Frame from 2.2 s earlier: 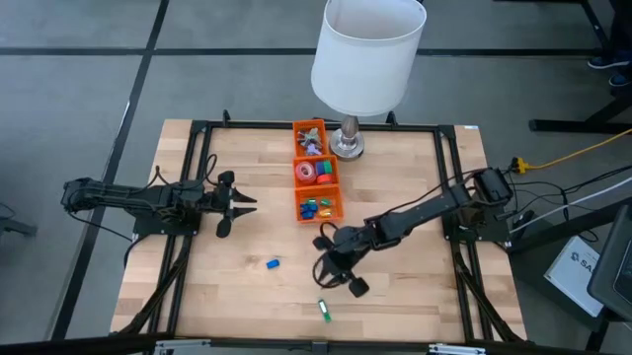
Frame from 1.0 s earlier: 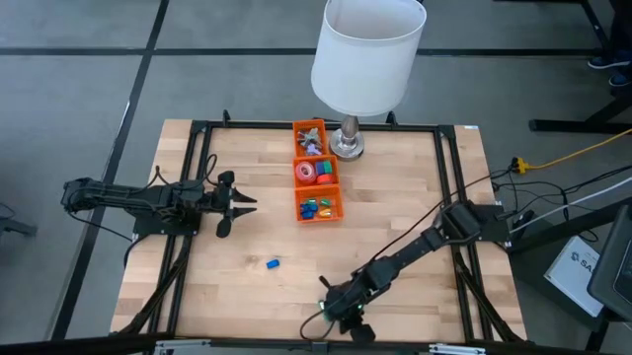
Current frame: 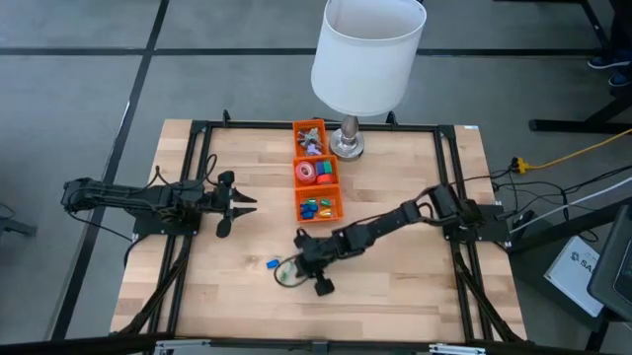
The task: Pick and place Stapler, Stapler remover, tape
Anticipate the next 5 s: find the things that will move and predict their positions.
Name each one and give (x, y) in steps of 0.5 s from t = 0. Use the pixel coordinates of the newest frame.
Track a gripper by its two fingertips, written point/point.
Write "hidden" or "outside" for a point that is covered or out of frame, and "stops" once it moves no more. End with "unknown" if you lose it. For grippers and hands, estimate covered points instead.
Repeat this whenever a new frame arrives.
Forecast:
green and white mini stapler: (286, 272) (282, 267) (281, 264) (281, 264) (281, 264) (281, 264) (280, 263) (283, 261) (291, 255) (301, 236) (311, 211)
right gripper: (289, 261)/(294, 273) (284, 256)/(288, 267) (282, 254)/(288, 262) (281, 254)/(289, 260) (281, 254)/(288, 260) (281, 256)/(288, 261) (281, 257)/(286, 261) (283, 255)/(288, 259) (292, 249)/(296, 253) (303, 231)/(306, 236) (314, 208)/(314, 213)

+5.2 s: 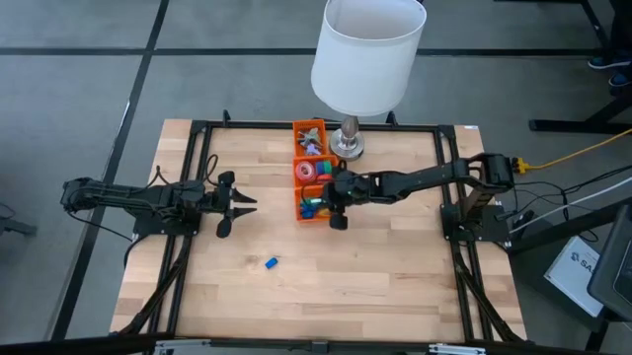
green and white mini stapler: (315, 201) (315, 198) (318, 200) (322, 203) (324, 205) hidden hidden hidden (329, 206) stops
right gripper: (318, 198)/(318, 203) (319, 194)/(319, 201) (320, 195)/(319, 203) (318, 197)/(317, 206) (314, 202)/(314, 211) (305, 210)/(307, 219) (285, 225)/(289, 236) (271, 243)/(276, 256) (267, 256)/(274, 269) (269, 258)/(275, 268) (271, 257)/(275, 263)

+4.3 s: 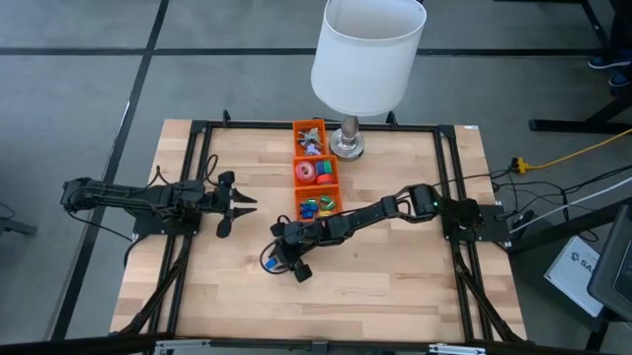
small blue staple remover: (271, 263) (271, 263) (272, 255) (279, 245) (289, 234) (300, 222) (311, 210) (317, 205) stops
right gripper: (269, 257)/(275, 269) (270, 259)/(275, 266) (271, 251)/(275, 258) (278, 241)/(282, 248) (288, 229)/(292, 236) (299, 217)/(302, 225) (310, 204)/(312, 213) (330, 195)/(331, 202) (356, 188)/(357, 193) (380, 182)/(380, 185) (392, 179)/(392, 182)

